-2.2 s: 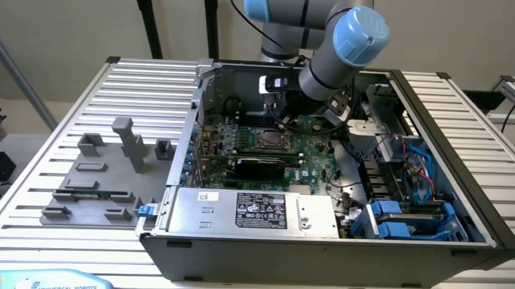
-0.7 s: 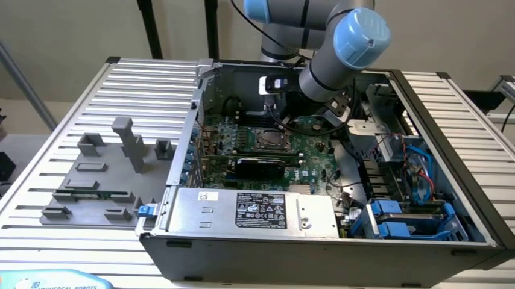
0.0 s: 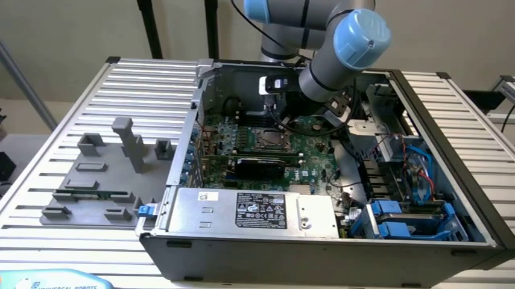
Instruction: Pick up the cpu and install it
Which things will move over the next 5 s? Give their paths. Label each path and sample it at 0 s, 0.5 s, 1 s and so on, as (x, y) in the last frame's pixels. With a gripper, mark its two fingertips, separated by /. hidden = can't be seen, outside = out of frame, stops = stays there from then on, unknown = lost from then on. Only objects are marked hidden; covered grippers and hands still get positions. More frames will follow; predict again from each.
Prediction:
metal CPU socket lever: (287, 140) (287, 140) (287, 140) (287, 140) (287, 140) (287, 140) (287, 140) (285, 139) (281, 139) (278, 140) (276, 140)
gripper: (277, 127)/(277, 127) (277, 126)/(277, 126) (277, 124)/(277, 124) (278, 124)/(278, 123) (278, 125)/(278, 124) (279, 127)/(279, 127) (280, 128)/(280, 127) (278, 130)/(278, 129) (268, 131)/(269, 131) (267, 134)/(267, 134) (264, 135)/(264, 135)

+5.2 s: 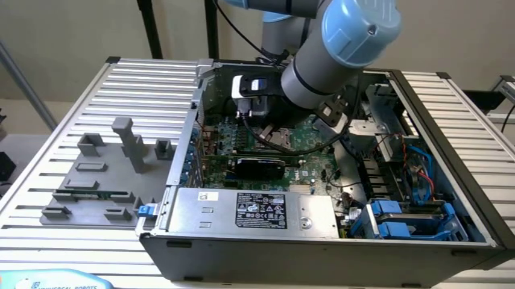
metal CPU socket lever: (275, 140) (274, 141) (273, 142) (271, 144) (270, 145) (270, 147) stops
gripper: (261, 136)/(261, 135) (258, 138)/(258, 138) (258, 138)/(258, 138) (256, 140)/(256, 139) (254, 141)/(254, 141) (255, 144)/(255, 144) stops

